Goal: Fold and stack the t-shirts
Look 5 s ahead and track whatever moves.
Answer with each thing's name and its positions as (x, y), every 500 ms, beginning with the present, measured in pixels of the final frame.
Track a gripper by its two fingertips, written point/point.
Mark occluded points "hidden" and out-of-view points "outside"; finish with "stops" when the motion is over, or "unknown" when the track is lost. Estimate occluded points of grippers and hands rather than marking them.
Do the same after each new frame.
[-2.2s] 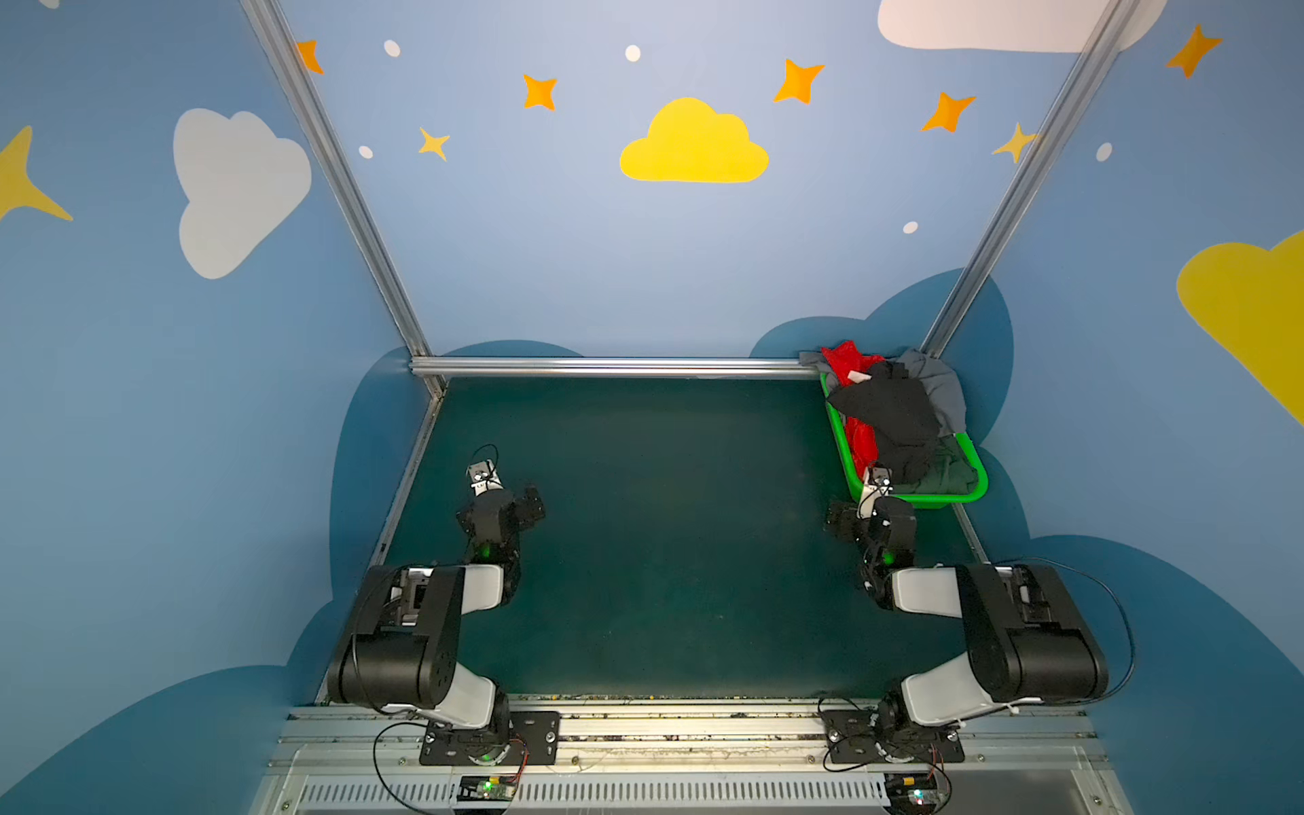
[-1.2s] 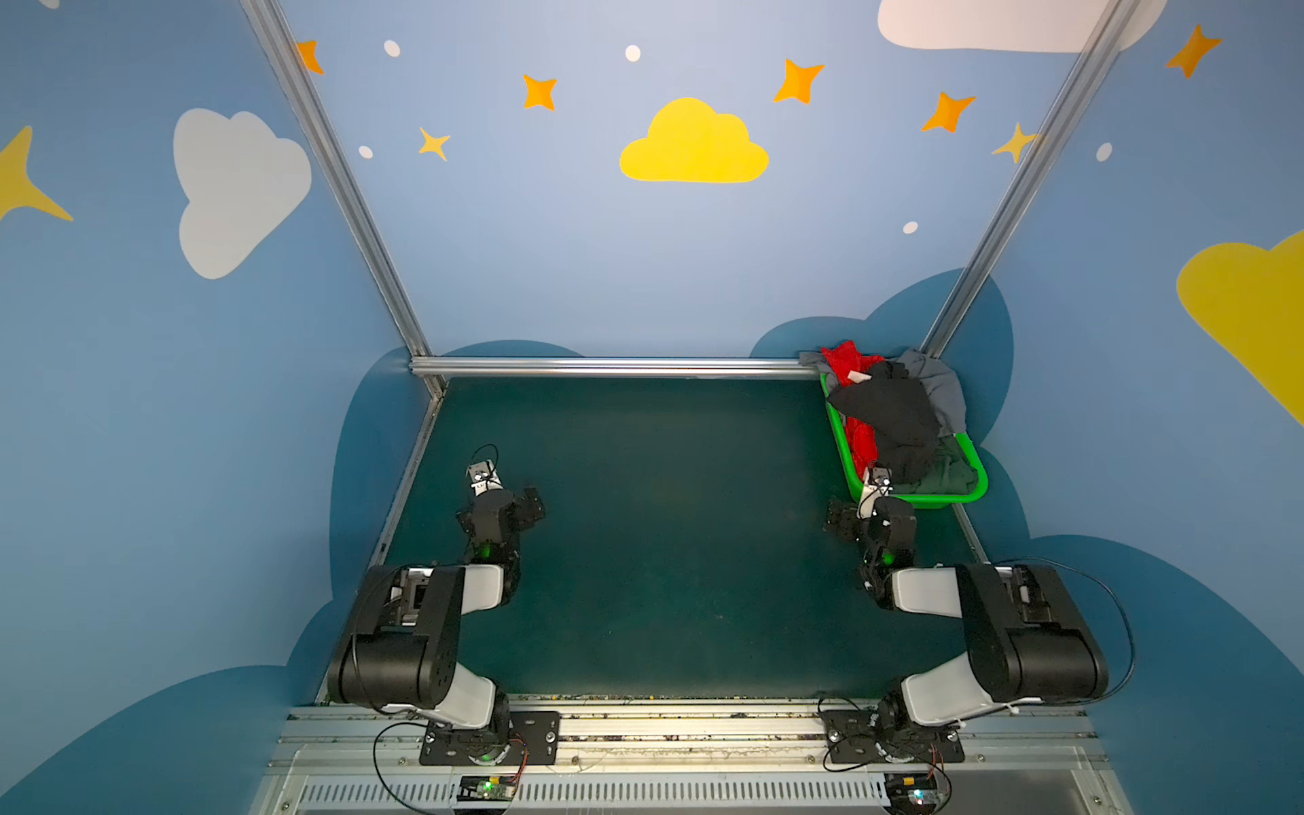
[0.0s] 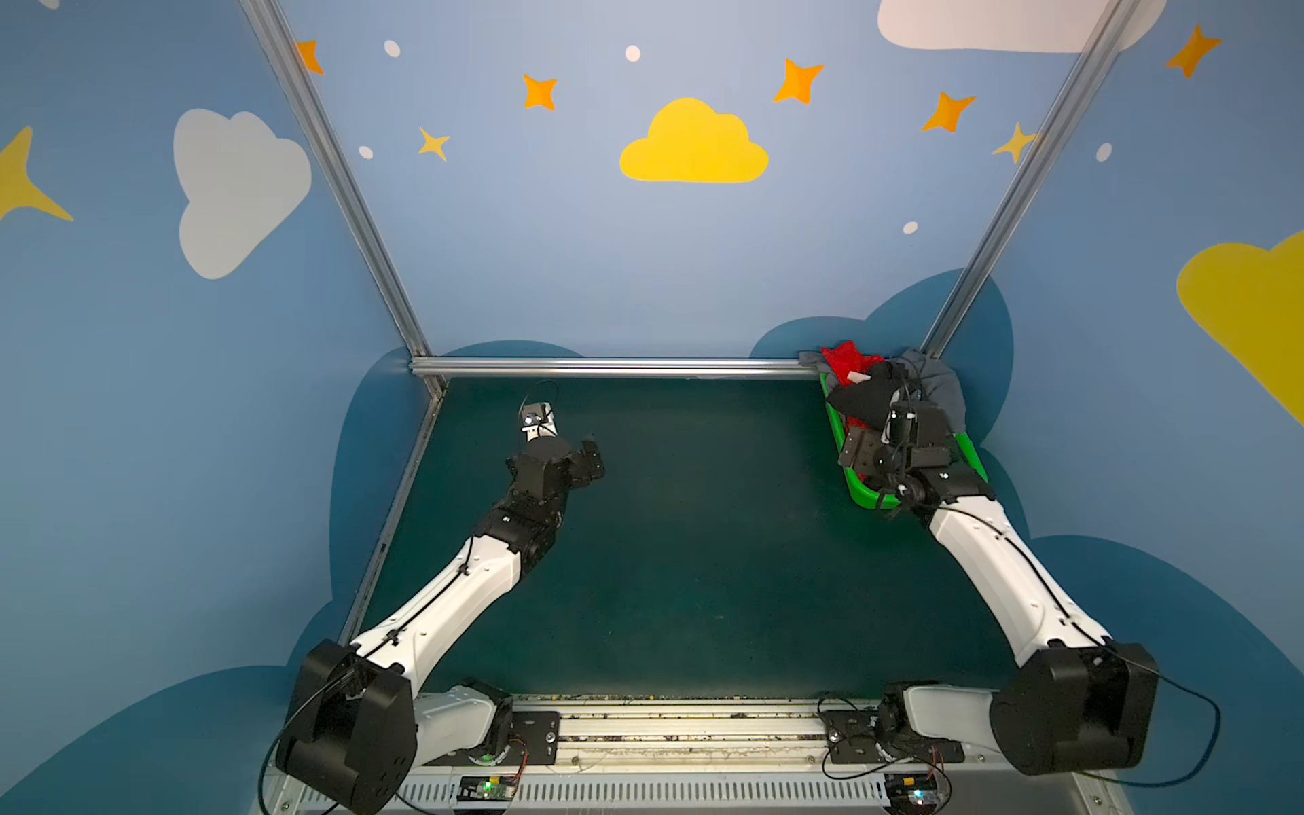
black t-shirt: (892, 420) (892, 420) (886, 404) (879, 389) (875, 381) (887, 370) (885, 370) (856, 410) (822, 453) (816, 459) (801, 467)
red t-shirt: (856, 403) (856, 403) (851, 403) (846, 402) (843, 395) (860, 389) (874, 418) (876, 446) (876, 463) (873, 464) (861, 460)
gray t-shirt: (927, 395) (927, 395) (921, 400) (915, 404) (910, 408) (905, 410) (903, 406) (898, 399) stops
left gripper: (509, 458)/(591, 442) (617, 456)/(638, 456) (617, 456)/(637, 456) (617, 456)/(636, 456) (618, 456)/(637, 456) (626, 454)/(646, 454) (638, 451)/(657, 452) (695, 439)/(709, 449) (765, 421)/(773, 441) (769, 412)/(771, 428) (748, 421)/(750, 429)
right gripper: (846, 432)/(876, 436) (876, 395)/(899, 401) (883, 385)/(899, 390) (889, 375)/(900, 380) (897, 365)/(903, 369) (921, 337)/(927, 341) (925, 316)/(931, 320) (880, 349)/(886, 354) (830, 397)/(834, 403) (841, 409)/(848, 415) (867, 428)/(887, 437)

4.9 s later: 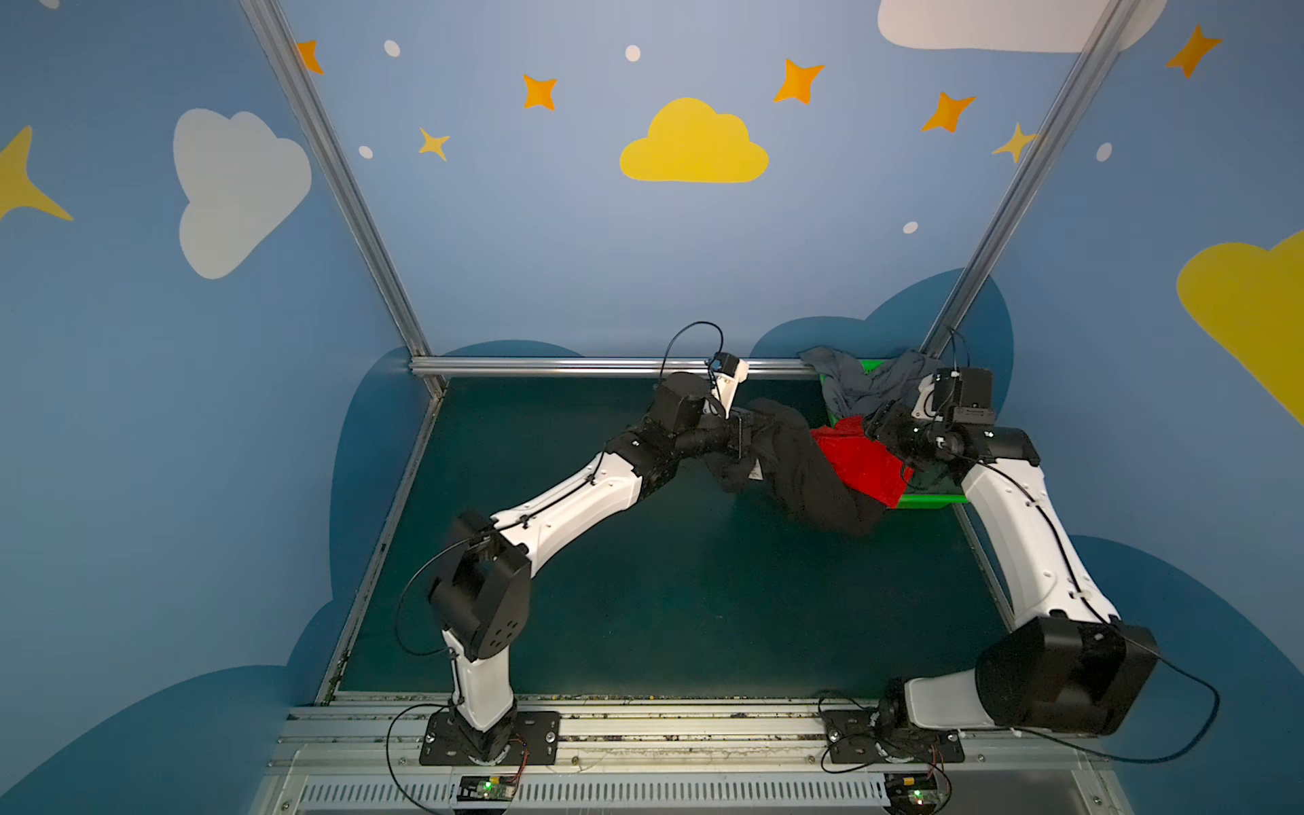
black t-shirt: (803, 469) (795, 463) (768, 450) (711, 462) (654, 473) (597, 485) (588, 485) (578, 485) stops
left gripper: (750, 422)/(752, 430) (740, 418)/(742, 426) (697, 418)/(701, 424) (643, 412)/(647, 417) (588, 407)/(594, 410) (534, 401)/(540, 403) (534, 414)/(551, 410) (534, 426)/(562, 418) stops
right gripper: (870, 422)/(890, 430) (856, 454)/(872, 465) (884, 428)/(892, 434) (906, 433)/(915, 440) (928, 439)/(937, 446) (949, 444)/(960, 452) (895, 467)/(911, 479) (841, 490)/(863, 506) (810, 508)/(829, 522) (815, 511)/(823, 516) (835, 468)/(841, 472)

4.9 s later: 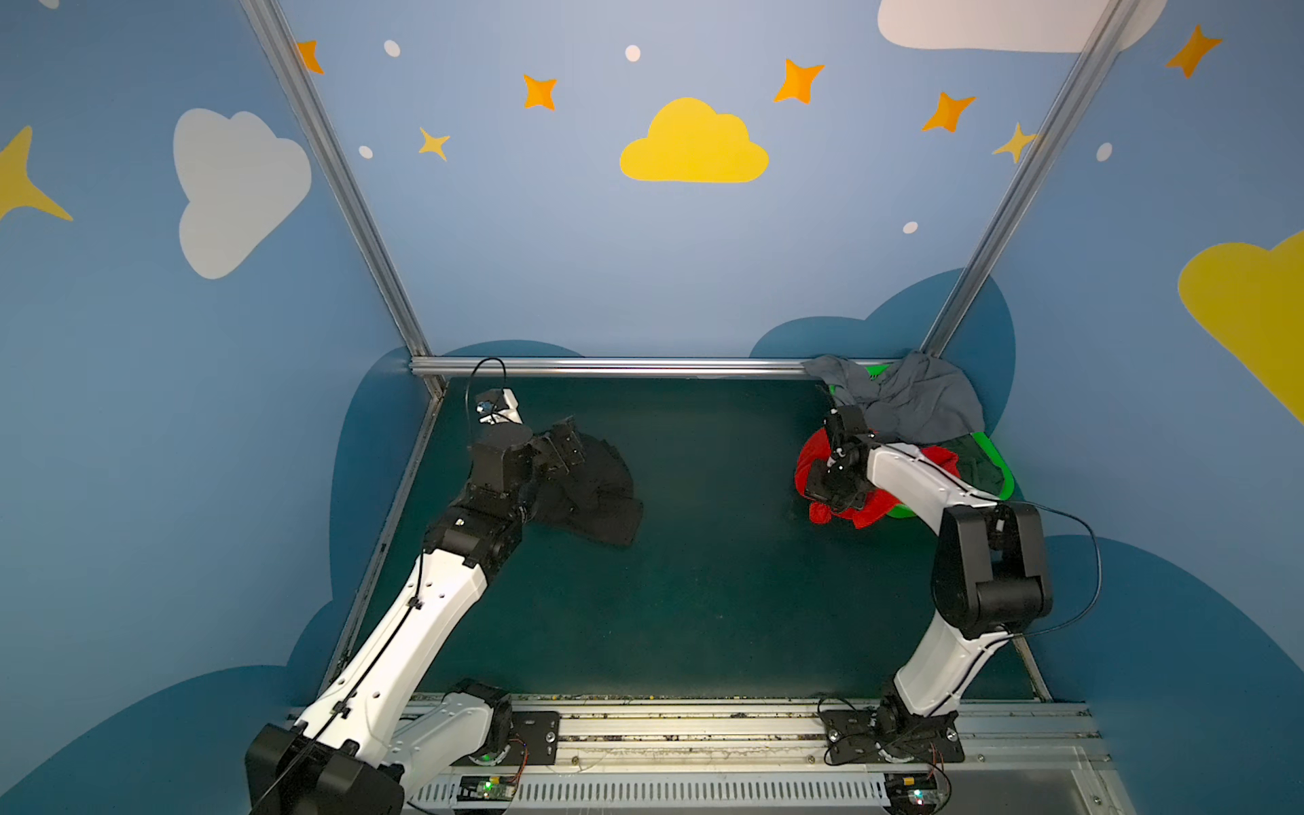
red t-shirt: (870, 477) (878, 444) (887, 446) stops
left gripper: (534, 436)/(568, 424) (540, 434)/(575, 422) (543, 434)/(578, 423) (550, 442)/(582, 435) (567, 469)/(592, 461) (588, 491)/(612, 480) (621, 496)/(643, 481) (627, 501)/(646, 488) (610, 506)/(624, 497) (610, 499)/(617, 496) (634, 478)/(640, 476)
right gripper: (823, 483)/(829, 487) (880, 410)/(886, 414) (911, 411)/(927, 420) (868, 405)/(891, 412) (813, 452)/(836, 458) (790, 475)/(812, 482) (783, 494)/(806, 501) (781, 501)/(803, 507) stops

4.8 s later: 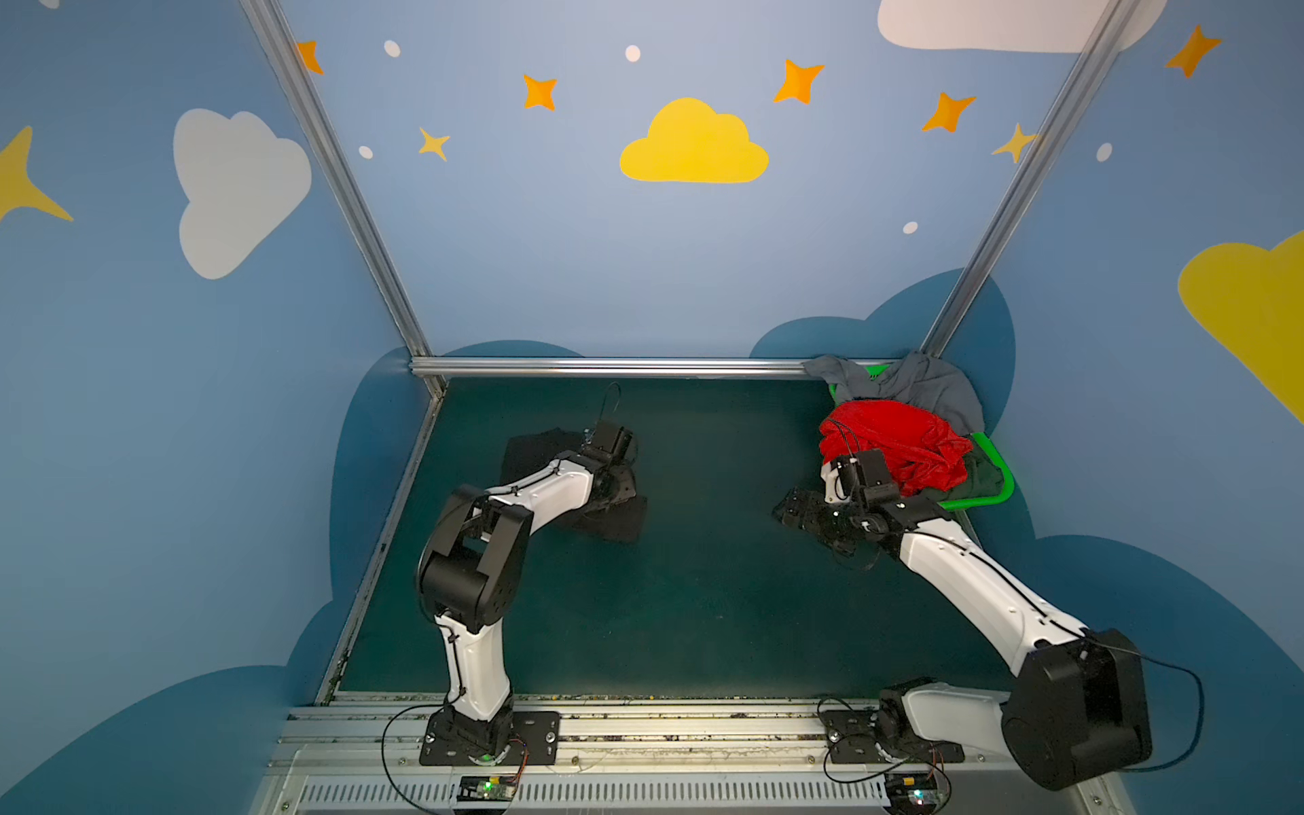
black t-shirt: (577, 483) (611, 478) (645, 473) (687, 450) (681, 469) (665, 484) (655, 489) (654, 489) (651, 470) (648, 451) (649, 441)
left gripper: (623, 493)/(630, 491) (650, 456)/(656, 455) (676, 418)/(682, 418) (678, 373)/(685, 373) (637, 425)/(643, 425) (595, 460)/(601, 460) (579, 471)/(585, 471) (579, 473)/(585, 473) (571, 448)/(577, 448) (564, 423)/(570, 423) (558, 401)/(564, 401)
right gripper: (776, 503)/(799, 509) (776, 503)/(799, 509) (776, 503)/(799, 509) (772, 501)/(793, 509) (763, 484)/(773, 490) (757, 468)/(763, 472) (750, 454)/(757, 458) (746, 450)/(752, 454) (760, 418)/(766, 422) (773, 386)/(779, 389) (786, 360)/(792, 362)

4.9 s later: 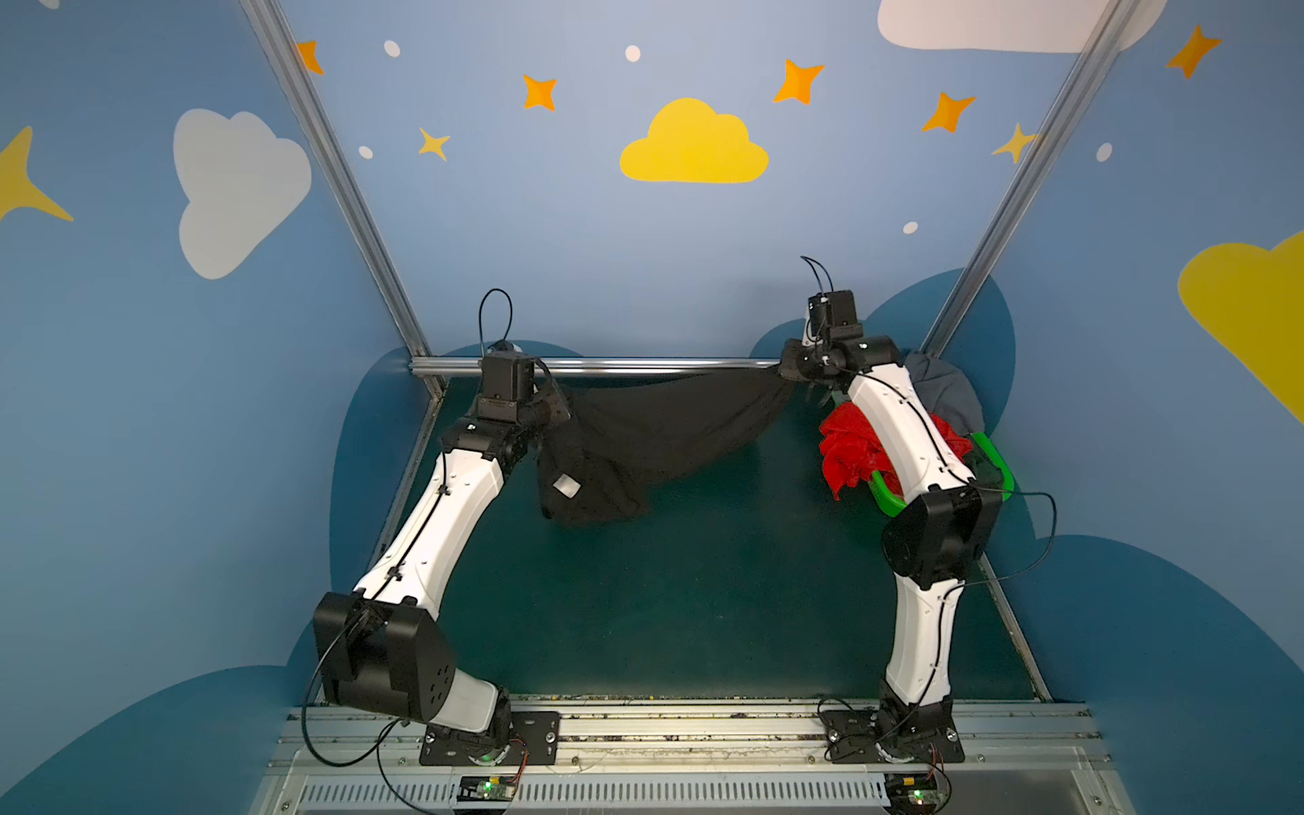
black t-shirt: (646, 436) (662, 459) (677, 482) (685, 489) (687, 489) (687, 489) (687, 489) (687, 489) (686, 490) (678, 499) (668, 511)
left gripper: (558, 403)/(564, 403) (556, 390)/(563, 390) (555, 377)/(561, 377) (551, 363)/(573, 360) (545, 465)/(570, 454) (560, 539)/(584, 524) (580, 579)/(601, 562) (594, 583)/(608, 571) (584, 587)/(590, 581) (546, 604)/(552, 598) (526, 587)/(538, 578)
right gripper: (784, 361)/(790, 363) (793, 356)/(799, 358) (801, 351)/(807, 353) (782, 355)/(801, 357) (807, 405)/(830, 409) (809, 464)/(832, 471) (804, 501)/(826, 509) (804, 505)/(826, 512) (802, 508)/(825, 514) (794, 505)/(816, 512) (784, 491)/(806, 499)

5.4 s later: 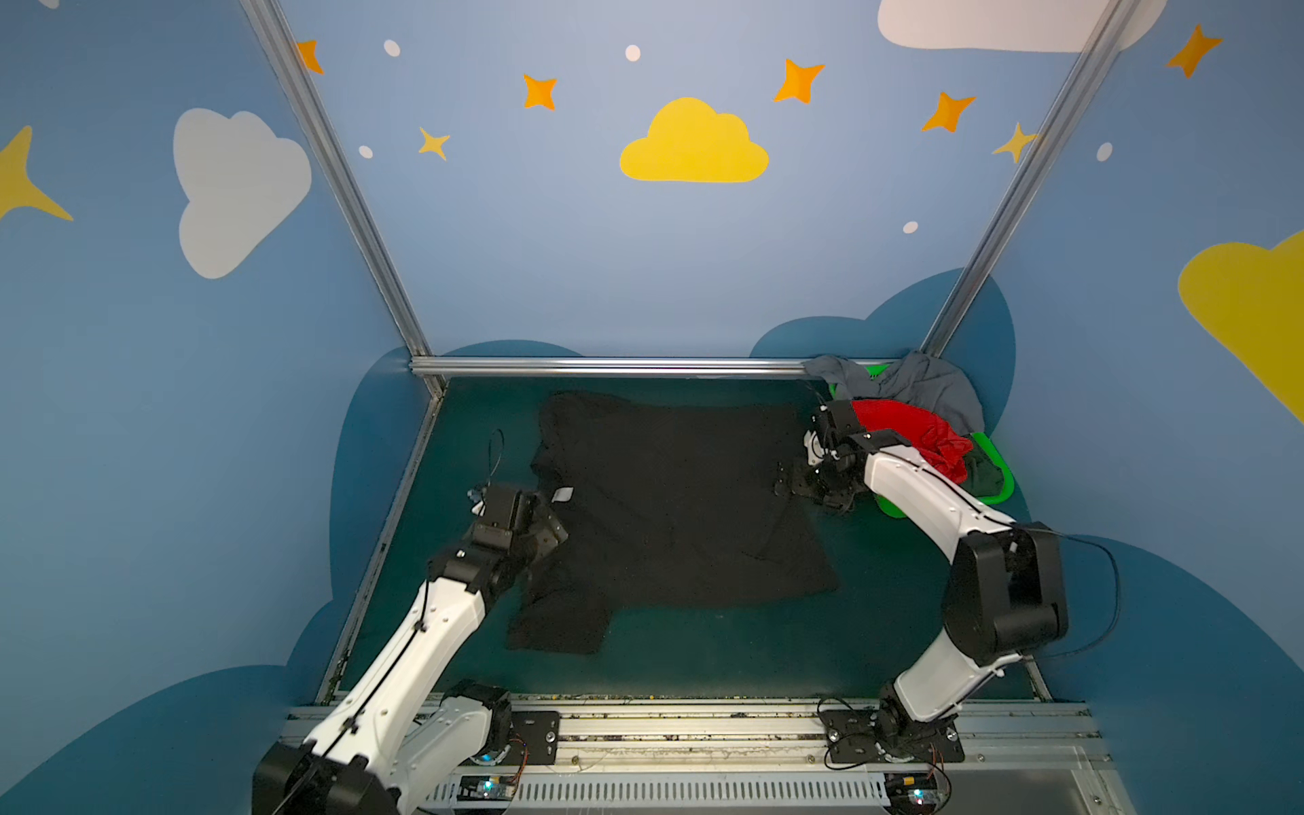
left gripper: (534, 530)/(558, 515) (536, 436)/(558, 424) (544, 414)/(564, 401) (555, 422)/(573, 408) (559, 421)/(572, 412) (562, 420)/(568, 416) (563, 420)/(569, 416) (560, 423)/(570, 417) stops
right gripper: (778, 475)/(801, 483) (784, 428)/(807, 436) (780, 464)/(802, 475) (797, 530)/(817, 544) (805, 546)/(818, 557) (809, 551)/(815, 557) (819, 567)/(825, 573) (825, 570)/(832, 577) (823, 570)/(834, 579) (818, 559)/(841, 572) (815, 534)/(840, 546)

